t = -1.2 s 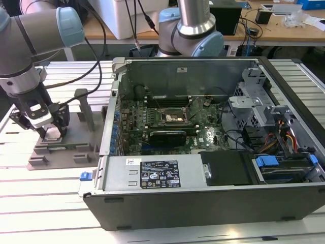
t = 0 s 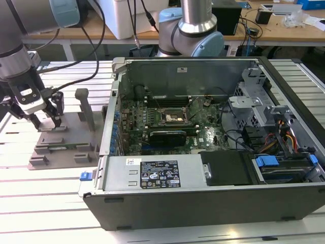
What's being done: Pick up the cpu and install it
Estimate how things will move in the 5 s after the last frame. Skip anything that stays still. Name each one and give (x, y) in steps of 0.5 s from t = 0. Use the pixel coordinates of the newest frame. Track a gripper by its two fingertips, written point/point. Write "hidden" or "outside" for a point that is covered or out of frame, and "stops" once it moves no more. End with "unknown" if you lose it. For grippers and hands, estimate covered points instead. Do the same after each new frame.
silver square CPU: (47, 125) (46, 123) (45, 122) (44, 120) (43, 118) (41, 116) (39, 111) (36, 105) (33, 101) (31, 98) (29, 95)
gripper: (57, 125)/(40, 127) (56, 124)/(39, 126) (55, 123)/(38, 124) (55, 121)/(37, 123) (54, 119)/(36, 121) (52, 116)/(34, 118) (50, 111)/(31, 113) (47, 105)/(28, 107) (45, 101)/(25, 103) (43, 98)/(24, 100) (42, 96)/(22, 97)

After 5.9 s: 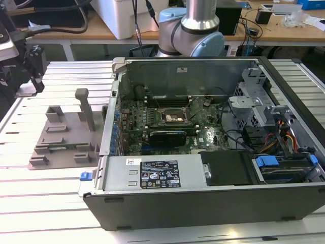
silver square CPU: (26, 90) (24, 87) (23, 85) (21, 81) (19, 78) (17, 74) (15, 70) (12, 66) (11, 62) (8, 58) (6, 54)
gripper: (39, 90)/(19, 92) (38, 88)/(17, 90) (37, 86)/(16, 87) (35, 82)/(14, 84) (34, 79)/(12, 81) (32, 75)/(10, 77) (30, 72)/(8, 73) (28, 68)/(5, 70) (26, 64)/(3, 66) (24, 61)/(1, 62) (22, 56)/outside

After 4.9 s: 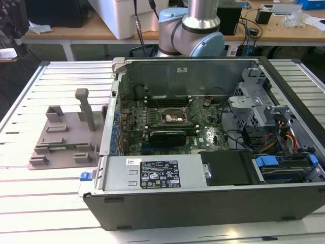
silver square CPU: (7, 54) (5, 51) (3, 47) (1, 43) (0, 38) (0, 35) (1, 33) (5, 34) (9, 35) (15, 36) (19, 37)
gripper: (23, 58)/outside (20, 53)/outside (19, 49)/outside (17, 45)/outside (14, 40)/outside (12, 36)/outside (16, 37)/outside (22, 38)/outside (27, 38)/(1, 39) (32, 39)/(6, 40) (35, 39)/(10, 41)

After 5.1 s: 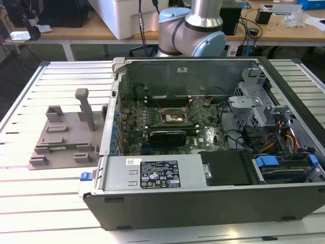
silver square CPU: (19, 37) (22, 37) (26, 38) (31, 39) (36, 40) (41, 41) (46, 42) (54, 44) (61, 45) (64, 47) (72, 50)
gripper: (36, 39)/(11, 41) (39, 40)/(14, 41) (43, 40)/(18, 42) (45, 40)/(20, 42) (49, 41)/(24, 42) (55, 42)/(30, 43) (62, 44)/(38, 45) (70, 46)/(46, 47) (77, 48)/(53, 49) (81, 49)/(57, 50) (86, 51)/(63, 53)

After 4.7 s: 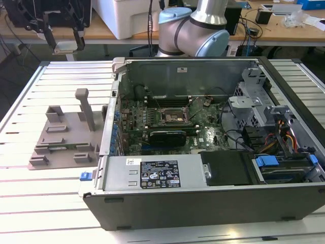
silver square CPU: (66, 47) (76, 51) (86, 55) (97, 59) (105, 63) (111, 67) (121, 71) (132, 76) (139, 79) (146, 82) (153, 85)
gripper: (82, 50)/(59, 51) (90, 53)/(67, 54) (97, 56)/(75, 58) (108, 61)/(86, 62) (118, 66)/(97, 67) (124, 69)/(103, 71) (131, 73)/(111, 75) (143, 78)/(123, 79) (150, 80)/(131, 81) (156, 83)/(137, 84) (163, 87)/(145, 88)

